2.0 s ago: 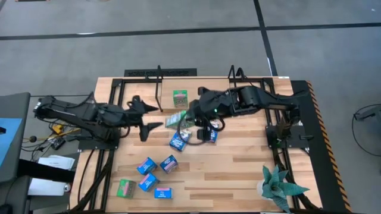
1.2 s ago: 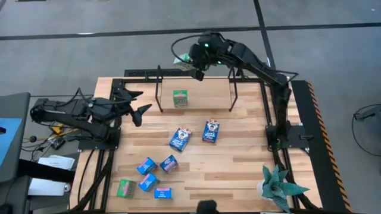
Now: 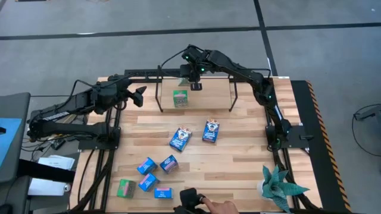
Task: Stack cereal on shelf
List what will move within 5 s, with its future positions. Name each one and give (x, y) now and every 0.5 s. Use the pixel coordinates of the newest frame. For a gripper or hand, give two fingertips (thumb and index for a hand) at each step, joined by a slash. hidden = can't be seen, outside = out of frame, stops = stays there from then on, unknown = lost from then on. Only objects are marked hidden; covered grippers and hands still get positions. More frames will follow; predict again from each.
hand on the right: (207, 213)/(202, 199) (205, 212)/(199, 196) (206, 210)/(199, 193) (206, 210)/(198, 192) (206, 210)/(198, 192) (206, 211)/(199, 194) (205, 208)/(200, 192) (200, 201)/(202, 185) (196, 202)/(199, 185) (196, 201)/(199, 184) (199, 198)/(199, 182)
robot's right gripper: (188, 79)/(187, 74) (185, 79)/(185, 75) (185, 79)/(185, 74) (185, 81)/(185, 74) (185, 82)/(184, 73) (185, 79)/(184, 70) (179, 67)/(180, 58) (181, 58)/(182, 58) (182, 65)/(182, 64) stops

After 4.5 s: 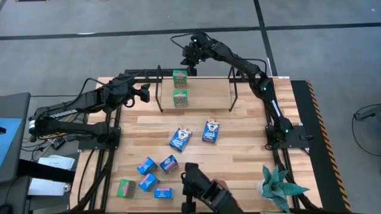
hand on the right: (196, 201)/(199, 184) (199, 198)/(199, 182) (201, 196)/(199, 180) (201, 196)/(198, 181) (201, 198)/(198, 182) (199, 201)/(196, 185) (198, 201)/(195, 185) (196, 201)/(193, 185) (198, 200)/(195, 184) (200, 199)/(196, 182) (202, 195)/(198, 179)
robot's left gripper: (139, 78)/(150, 83) (138, 78)/(150, 83) (138, 79)/(150, 83) (138, 79)/(150, 82) (138, 78)/(150, 82) (138, 79)/(150, 82) (139, 80)/(151, 83) (140, 80)/(151, 83) (146, 82)/(157, 86) (147, 77)/(159, 81) (153, 70)/(164, 75)
robot's right gripper: (181, 65)/(181, 65) (182, 66)/(182, 66) (182, 68)/(182, 68) (182, 70)/(182, 69) (182, 73)/(182, 73) (181, 77)/(181, 77) (180, 73)/(180, 73) (175, 75)/(175, 75) (178, 76)/(178, 75) (178, 77)/(178, 77) (181, 72)/(181, 72)

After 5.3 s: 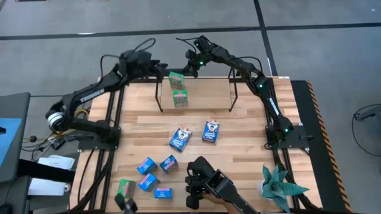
green cereal box: (176, 81) (177, 80) (177, 81) (179, 82) (181, 82) (181, 83) (180, 84) (180, 86) (181, 87) stops
hand on the right: (202, 194)/(199, 178) (204, 193)/(202, 177) (207, 193)/(204, 176) (206, 194)/(203, 178) (205, 196)/(202, 179) (204, 199)/(200, 183) (203, 203)/(199, 187) (202, 206)/(197, 191) (205, 203)/(200, 187) stops
robot's left gripper: (160, 60)/(167, 64) (170, 59)/(171, 60) (173, 65)/(173, 65) (173, 71)/(173, 71) (175, 74)/(175, 74) (174, 74)/(174, 74) (175, 76)/(175, 76) (174, 76)/(174, 76) (174, 80)/(174, 80) (173, 82)/(173, 82) (174, 84)/(174, 84)
robot's right gripper: (181, 72)/(181, 72) (184, 70)/(184, 70) (186, 71)/(186, 71) (186, 71)/(186, 71) (185, 73)/(185, 73) (185, 80)/(185, 80) stops

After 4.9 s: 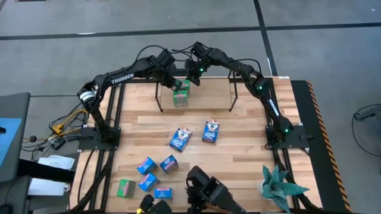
hand on the right: (205, 203)/(200, 188) (210, 206)/(204, 190) (212, 210)/(205, 194) (208, 213)/(201, 202) (206, 213)/(199, 204) outside outside outside outside outside outside
robot's left gripper: (175, 84)/(175, 84) (167, 79)/(167, 79) (164, 72)/(164, 72) (163, 72)/(163, 72) (164, 74)/(164, 74) (161, 93)/(161, 93) (152, 143)/(154, 149) (132, 180)/(139, 186) (119, 196)/(129, 200) (117, 190)/(127, 194) (117, 193)/(127, 196)
robot's right gripper: (185, 82)/(185, 82) (189, 77)/(190, 77) (194, 89)/(194, 89) (189, 92)/(189, 92) (189, 93)/(189, 92) (199, 65)/(199, 65) (205, 57)/(206, 51) (200, 66)/(201, 58) (196, 74)/(196, 66) stops

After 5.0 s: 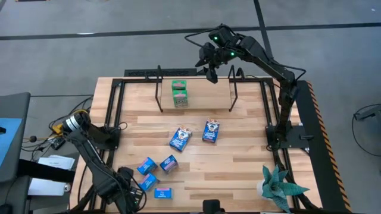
green cereal box: hidden hidden hidden hidden hidden hidden (128, 182) (137, 159) (149, 130) (164, 107) (172, 98)
blue cereal box: (147, 166) (147, 166) (147, 166) (147, 166) (147, 166) (147, 166) (147, 166) (153, 161) (158, 157) stops
robot's left gripper: (117, 193)/(127, 196) (114, 191)/(124, 194) (116, 191)/(126, 194) (115, 190)/(126, 193) (118, 193)/(128, 196) (122, 193)/(129, 195) (120, 189)/(125, 190) (123, 168)/(127, 170) (141, 131)/(144, 134) (156, 107)/(158, 111) (162, 96)/(164, 100)
robot's right gripper: (196, 75)/(196, 67) (196, 75)/(195, 67) (196, 75)/(195, 67) (196, 75)/(195, 67) (196, 75)/(195, 67) (196, 75)/(195, 67) (194, 73)/(194, 65) (193, 72)/(193, 63) (188, 80)/(186, 71) (182, 88)/(179, 76) (178, 92)/(175, 80)

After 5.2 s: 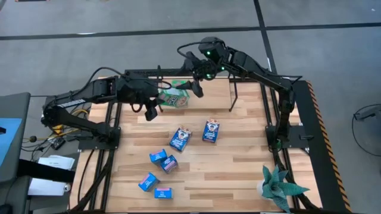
robot's right gripper: (176, 88)/(174, 76) (175, 91)/(171, 77) (176, 90)/(173, 74) (171, 100)/(167, 83) (171, 99)/(167, 82) (169, 99)/(166, 83) (170, 99)/(167, 85) (170, 99)/(168, 85) (170, 98)/(168, 86) (171, 97)/(169, 88) (170, 97)/(169, 90)

